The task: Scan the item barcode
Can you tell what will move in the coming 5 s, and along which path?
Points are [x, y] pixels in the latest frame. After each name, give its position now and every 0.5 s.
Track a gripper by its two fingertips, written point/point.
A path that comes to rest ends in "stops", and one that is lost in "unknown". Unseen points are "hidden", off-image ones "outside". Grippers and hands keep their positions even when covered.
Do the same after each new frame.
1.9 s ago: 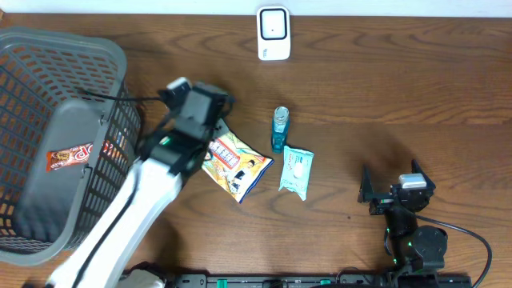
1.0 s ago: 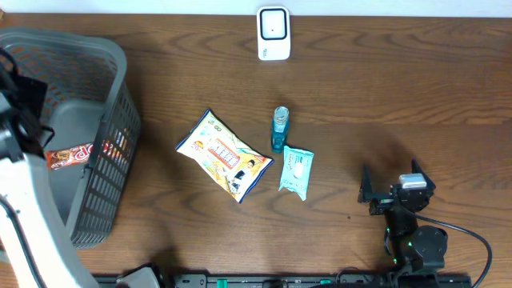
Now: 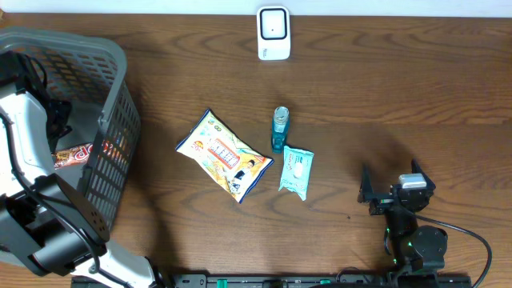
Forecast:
red candy bar: [79, 154] [79, 154] [79, 154] [78, 153] [63, 135] [99, 108] [177, 85] [286, 88] [326, 122] [328, 153] [328, 154]
robot's left gripper: [43, 162]/[55, 125] [50, 170]/[61, 134] [71, 176]/[71, 141] [81, 160]/[81, 157] [60, 141]/[60, 139] [23, 120]/[23, 118] [146, 84]/[147, 83] [284, 87]/[286, 87] [322, 119]/[323, 119] [324, 145]/[332, 146] [321, 130]/[344, 136]

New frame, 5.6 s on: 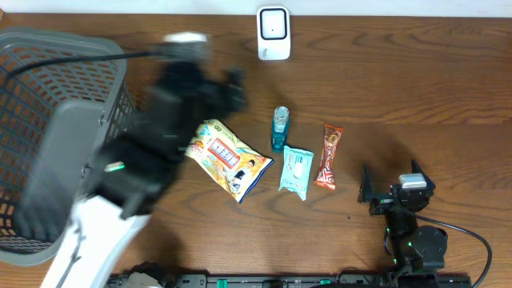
small orange box: hidden [118, 147] [118, 147] [118, 147] [118, 147] [118, 146] hidden hidden hidden [181, 61] hidden
robot's left gripper: [179, 76]/[227, 67] [13, 137]/[40, 91] [78, 154]/[89, 115] [99, 159]/[110, 123] [113, 156]/[120, 120] [117, 160]/[121, 124] [118, 163]/[122, 140] [109, 150]/[109, 147] [75, 67]/[77, 63] [235, 70]/[239, 68] [320, 91]/[324, 91]

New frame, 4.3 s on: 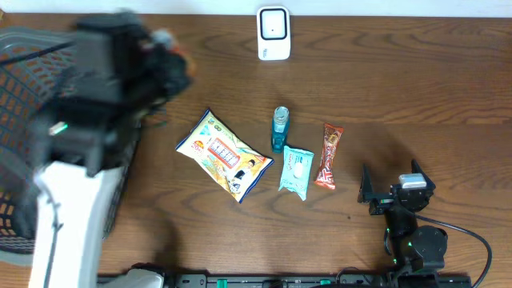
small orange box: [181, 61] hidden hidden hidden hidden [309, 110] stops
robot's left gripper: [176, 67]/[180, 65] [299, 70]/[303, 69] [328, 119]/[332, 119] [321, 124]/[336, 124] [316, 97]/[334, 99] outside [167, 1]/[206, 4] [125, 33]/[170, 31] [85, 75]/[134, 71] [73, 130]/[120, 134] [78, 198]/[127, 214]
robot's right gripper: [365, 165]/[410, 161] [365, 165]/[410, 161] [365, 165]/[410, 161] [365, 165]/[410, 161] [365, 165]/[410, 161] [365, 165]/[410, 161] [365, 165]/[410, 161] [365, 165]/[410, 161] [362, 165]/[406, 161] [341, 177]/[352, 173] [326, 190]/[340, 181]

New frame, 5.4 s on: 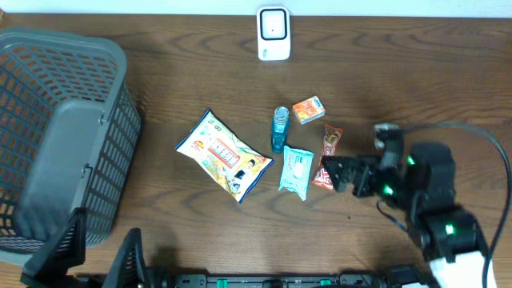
red candy bar: [328, 157] [328, 157] [328, 157] [328, 157] [328, 157] [328, 157] [328, 157] [335, 162] [331, 168] [318, 158] [300, 157]
robot's left gripper: [81, 206]/[129, 223] [77, 250]/[128, 272] [34, 272]/outside outside outside outside outside stops
robot's right gripper: [324, 159]/[355, 159] [311, 162]/[355, 165] [315, 159]/[358, 165] [308, 154]/[350, 161] [308, 160]/[347, 170] [318, 148]/[356, 163] [317, 147]/[336, 156] [331, 156]/[331, 156] [334, 170]/[334, 170] [315, 153]/[315, 153] [301, 151]/[304, 152]

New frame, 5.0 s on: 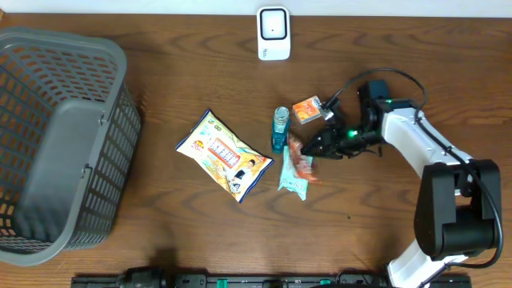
red candy bar: [300, 157] [296, 150] [292, 142] [291, 150] [290, 150] [290, 150] hidden hidden [296, 162] [302, 162] [299, 165]
robot's right gripper: [301, 151]/[304, 152] [287, 160]/[316, 158] [280, 161]/[315, 146] [261, 171]/[295, 148] [275, 160]/[293, 146] [280, 158]/[292, 149] [280, 159]/[280, 159] [271, 160]/[271, 160] [284, 163]/[284, 163] [293, 154]/[293, 154] [282, 161]/[282, 161]

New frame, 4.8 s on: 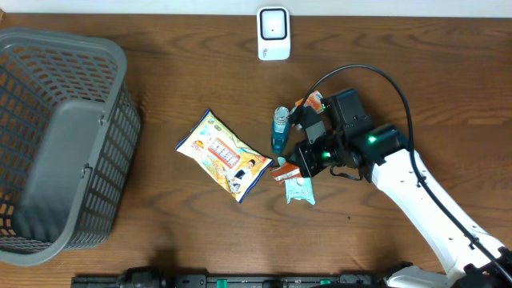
red candy bar: [302, 163] [298, 166] [294, 179] [284, 205] [283, 206] [283, 206] [285, 204] [286, 202] [286, 202] [284, 205] [281, 208]
robot's right gripper: [287, 158]/[287, 158] [283, 160]/[283, 160] [314, 156]/[314, 156] [310, 151]/[344, 155] [262, 189]/[291, 178] [274, 198]/[274, 198] [282, 208]/[282, 208] [287, 207]/[287, 207] [274, 193]/[285, 189] [278, 198]/[292, 191] [274, 206]/[285, 201]

